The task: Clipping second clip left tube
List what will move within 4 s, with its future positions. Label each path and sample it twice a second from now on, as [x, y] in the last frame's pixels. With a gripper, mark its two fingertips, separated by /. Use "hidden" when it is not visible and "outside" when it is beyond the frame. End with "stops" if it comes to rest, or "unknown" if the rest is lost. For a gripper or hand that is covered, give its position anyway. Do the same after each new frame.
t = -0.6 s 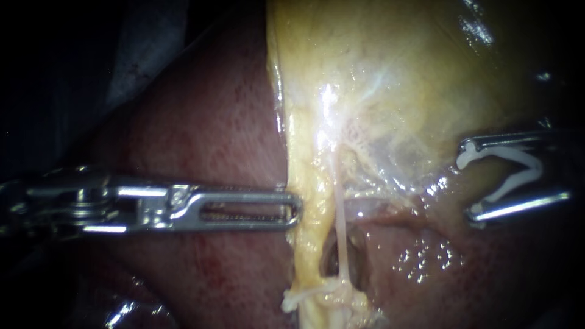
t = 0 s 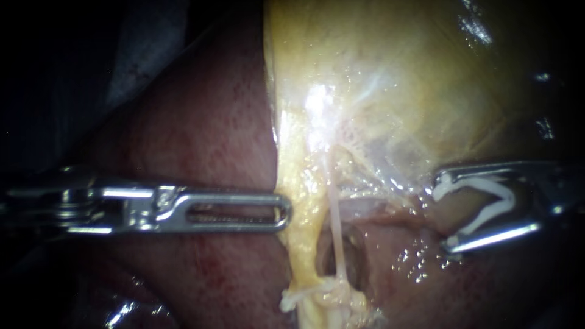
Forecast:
white surgical clip: [478, 205] [415, 234] [352, 263] [327, 269] [310, 272] [284, 291] [282, 289] stops
yellow duct tube: [303, 234] [293, 236] [283, 237] [280, 238] stops
left gripper: [291, 211]/[286, 216] [278, 218]/[273, 219] [265, 224]/[260, 222] stops
right gripper: [435, 177]/[443, 248] [377, 207]/[381, 276] [318, 236]/[318, 305] [299, 245]/[292, 309] [287, 252]/[275, 309] [259, 272]/[257, 322] [257, 271]/[255, 318] [256, 277]/[256, 308] [255, 281]/[256, 300]

